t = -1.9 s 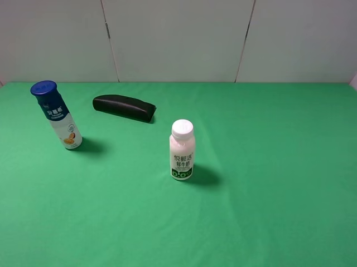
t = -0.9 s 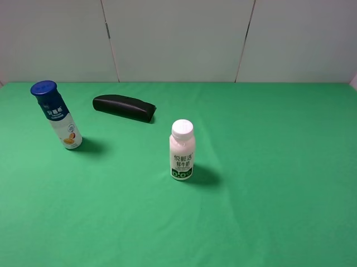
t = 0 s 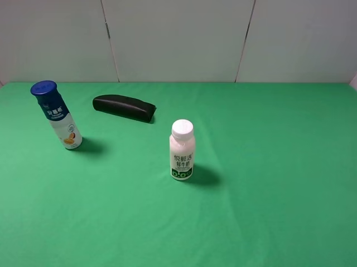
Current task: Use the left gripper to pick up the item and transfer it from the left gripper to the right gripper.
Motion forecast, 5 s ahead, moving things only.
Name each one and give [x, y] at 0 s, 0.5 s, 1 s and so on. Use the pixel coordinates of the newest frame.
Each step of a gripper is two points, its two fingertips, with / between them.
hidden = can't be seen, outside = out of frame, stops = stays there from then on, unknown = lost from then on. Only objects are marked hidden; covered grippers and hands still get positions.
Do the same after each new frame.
blue and white yogurt bottle: [57, 115] [57, 115] [57, 115] [57, 115] [57, 115] [57, 115] [58, 115] [59, 115] [60, 116] [58, 110] [53, 91]
left gripper: outside outside outside [0, 97]/[45, 97] [9, 101]/[54, 101] [23, 107]/[68, 108] [37, 112]/[80, 114] [41, 113]/[74, 114] [46, 114]/[69, 115] [44, 108]/[67, 109] [37, 87]/[62, 88]

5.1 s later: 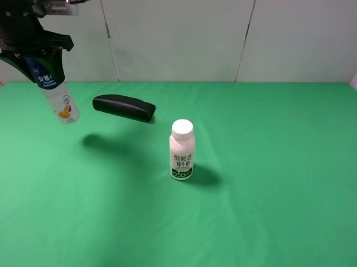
blue and white yogurt bottle: [51, 86] [67, 76] [93, 68] [132, 60] [167, 51] [184, 42] [197, 35] [210, 27] [214, 26] [213, 28] [211, 31]
left gripper: [35, 82]/[61, 83] [51, 72]/[76, 71] [77, 64]/[101, 62] [116, 58]/[140, 54] [149, 51]/[172, 40] [165, 45]/[187, 28] [177, 39]/[199, 18] [189, 33]/[211, 8] [193, 34]/[216, 8] [192, 36]/[216, 10] [189, 38]/[214, 13]
right gripper: outside outside outside outside [332, 103]/[356, 64] [317, 90]/[349, 50] [297, 74]/[338, 32] [276, 57]/[327, 14] [236, 62]/[278, 17] [216, 67]/[254, 24] [204, 72]/[239, 31]

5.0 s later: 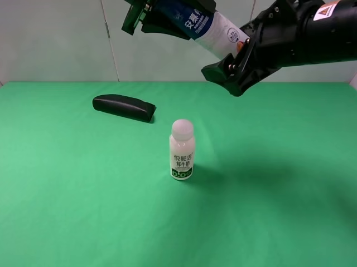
left gripper: [189, 38]/[214, 13] [189, 38]/[214, 13] [189, 38]/[213, 12] [186, 37]/[216, 7] [184, 35]/[218, 2] [175, 22]/[211, 0] outside outside outside outside outside
right gripper: [202, 73]/[238, 32] [195, 68]/[231, 26] [203, 57]/[225, 29] stops

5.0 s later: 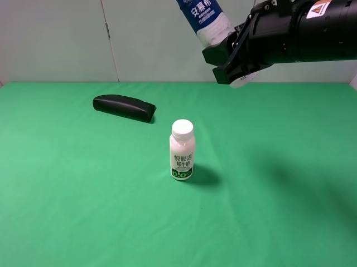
blue and white yogurt bottle: [213, 28] [213, 38] [213, 42] [219, 58] [275, 82] [297, 107] [292, 142] [282, 150] [276, 152] [273, 155] [270, 159]
right gripper: [203, 55]/[227, 31] [203, 63]/[227, 40] [203, 67]/[227, 45] [211, 83]/[235, 62] [262, 99]/[286, 81] [283, 121]/[306, 106] [279, 153]/[302, 140] [269, 160]/[291, 148] [264, 161]/[285, 150] [259, 162]/[289, 152] [255, 163]/[294, 155]

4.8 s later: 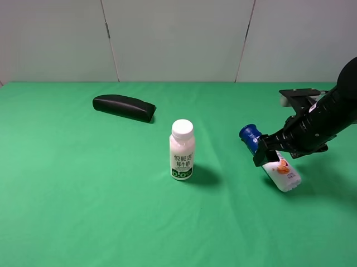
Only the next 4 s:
right gripper: [255, 162]/[293, 154] [256, 164]/[294, 156] [274, 142]/[313, 132] [331, 130]/[349, 120] outside outside outside outside outside

